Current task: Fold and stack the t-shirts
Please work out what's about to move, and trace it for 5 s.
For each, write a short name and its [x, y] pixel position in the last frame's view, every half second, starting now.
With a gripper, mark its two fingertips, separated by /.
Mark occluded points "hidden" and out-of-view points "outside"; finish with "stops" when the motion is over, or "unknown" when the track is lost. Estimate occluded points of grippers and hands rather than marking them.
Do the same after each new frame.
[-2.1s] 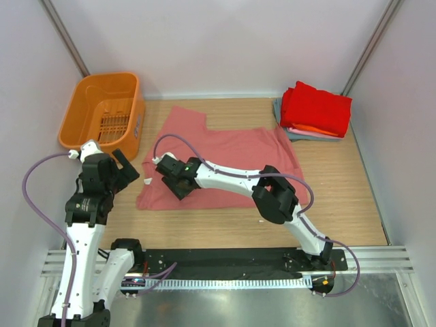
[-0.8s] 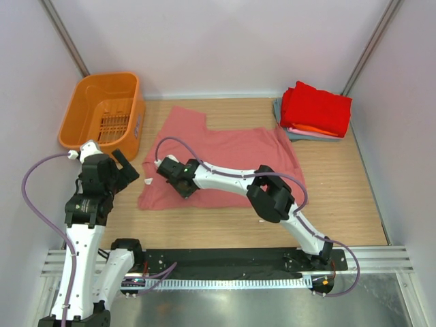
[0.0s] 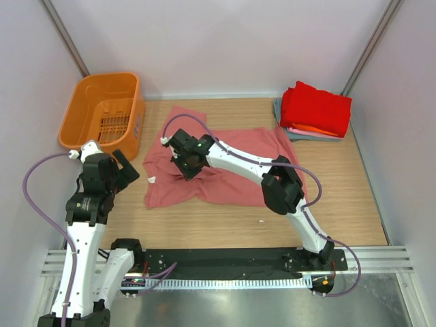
salmon pink t-shirt: [220, 163] [220, 163] [220, 163] [220, 163] [220, 164] [221, 169] [222, 174] stops
robot's left gripper: [112, 183]/[133, 169] [112, 183]/[133, 169] [113, 183]/[133, 169] [143, 190]/[161, 179] [160, 198]/[176, 188] [150, 211]/[166, 199] [149, 201]/[166, 188] [168, 117]/[185, 109] [170, 122]/[184, 114] [176, 116]/[187, 109] [183, 116]/[183, 116]
robot's right gripper: [187, 178]/[188, 177] [199, 155]/[200, 155] [199, 156]/[212, 155] [235, 147]/[254, 148] [262, 188]/[280, 196] [272, 197]/[288, 209] [280, 202]/[296, 216] [271, 130]/[290, 142] [253, 159]/[271, 164] [254, 168]/[273, 173] [257, 171]/[277, 176]

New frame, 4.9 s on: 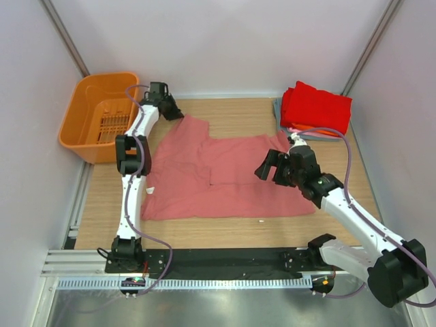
salmon pink t-shirt: [222, 174] [224, 175] [226, 178] [227, 178] [227, 178] [227, 178] [227, 178] [228, 180] [228, 185] stops
robot's left gripper: [183, 116]/[183, 116] [177, 132]/[177, 132] [175, 142]/[175, 142] [175, 148]/[175, 148] [175, 148]/[175, 148] [175, 148]/[175, 148] [169, 145]/[169, 145] [160, 153]/[160, 153] [154, 158]/[154, 158] [150, 162]/[150, 162] [144, 169]/[144, 169]
robot's right gripper: [256, 172]/[276, 176] [272, 132]/[291, 138] [276, 134]/[290, 137] [278, 129]/[288, 131] [280, 133]/[284, 134] [281, 131]/[281, 131] [288, 135]/[288, 135] [295, 140]/[295, 140] [302, 146]/[302, 146] [304, 150]/[304, 151] [306, 160]/[306, 160]

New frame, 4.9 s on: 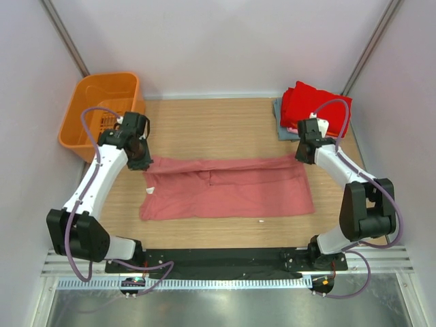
salmon pink t-shirt: [228, 188] [228, 189] [228, 189] [228, 189] [230, 187] [235, 183] [235, 183] [235, 183] [235, 182] [237, 179] [240, 177]
robot's left gripper: [145, 169]/[145, 169] [131, 183]/[151, 178] [140, 190]/[158, 183] [157, 201]/[171, 194] [170, 167]/[183, 162] [206, 132]/[226, 128] [151, 136]/[177, 133] [139, 183]/[164, 183] [121, 186]/[148, 185] [122, 185]/[148, 183] [126, 181]/[152, 179]
robot's right gripper: [306, 159]/[306, 160] [301, 164]/[323, 173] [283, 151]/[302, 158] [259, 175]/[276, 180] [248, 200]/[264, 206] [209, 211]/[229, 206] [236, 129]/[258, 131] [237, 113]/[252, 118] [231, 116]/[241, 120] [242, 118]/[243, 118] [251, 110]/[260, 116]

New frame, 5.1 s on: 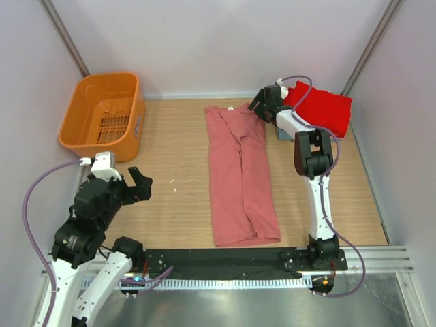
salmon pink t-shirt: [241, 176] [241, 176] [241, 176] [241, 176] [241, 176] [241, 176] [241, 176] [241, 176] [241, 176] [237, 173] [227, 165]
robot's left gripper: [125, 181]/[151, 178] [124, 181]/[150, 177] [124, 181]/[149, 177] [123, 181]/[149, 177] [123, 181]/[148, 177] [122, 181]/[148, 176] [147, 175]/[169, 170] [201, 137]/[220, 132] [205, 132]/[219, 127] [212, 130]/[212, 130] [190, 118]/[196, 115]
robot's right gripper: [249, 108]/[260, 116] [247, 113]/[256, 118] [239, 129]/[248, 134] [240, 132]/[247, 135] [226, 133]/[229, 133] [207, 135]/[219, 133] [227, 122]/[249, 122] [244, 123]/[262, 126] [253, 124]/[268, 127] [256, 131]/[257, 131] [241, 123]/[248, 125]

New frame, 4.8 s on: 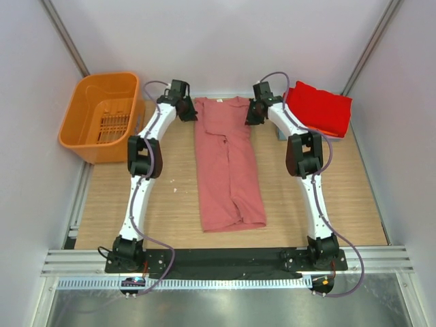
salmon pink t-shirt: [228, 165] [223, 164] [223, 164] [223, 164] [223, 165] [223, 165] [223, 167] [223, 160] [222, 153] [222, 146] [222, 144]
robot's left gripper: [197, 119]/[197, 119] [181, 128]/[194, 122] [179, 196]/[194, 192] [177, 220]/[190, 215] [186, 226]/[199, 221] [198, 224]/[198, 224] [192, 224]/[192, 224] [190, 213]/[190, 213] [192, 173]/[192, 173] [193, 160]/[193, 160] [197, 143]/[197, 142]
robot's right gripper: [247, 124]/[247, 124] [239, 117]/[256, 122] [242, 189]/[258, 191] [252, 215]/[262, 218] [252, 219]/[260, 222] [255, 222]/[255, 222] [255, 225]/[255, 225] [251, 210]/[251, 210] [253, 173]/[253, 173] [248, 159]/[249, 159] [245, 142]/[246, 142]

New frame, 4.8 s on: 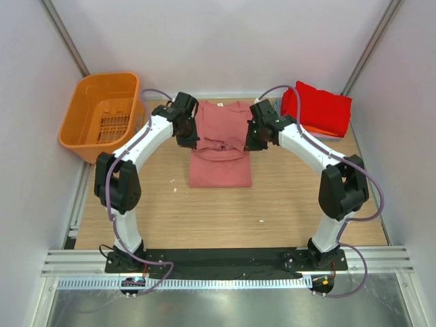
salmon pink t-shirt: [222, 144] [222, 143] [222, 143] [222, 143] [225, 145] [224, 155] [222, 165] stops
robot's left gripper: [195, 147]/[195, 147] [190, 136]/[203, 132] [175, 165]/[191, 159] [183, 185]/[197, 179] [196, 181]/[196, 181] [192, 201]/[194, 201] [166, 187]/[189, 183] [143, 182]/[168, 180] [142, 182]/[168, 180] [165, 199]/[187, 195] [175, 212]/[193, 204]
robot's right gripper: [246, 149]/[247, 149] [244, 131]/[259, 135] [247, 164]/[262, 171] [246, 181]/[256, 186] [248, 183]/[249, 184] [253, 198]/[256, 199] [247, 186]/[258, 189] [227, 175]/[229, 175] [225, 142]/[229, 142] [246, 176]/[265, 179] [249, 207]/[263, 211]

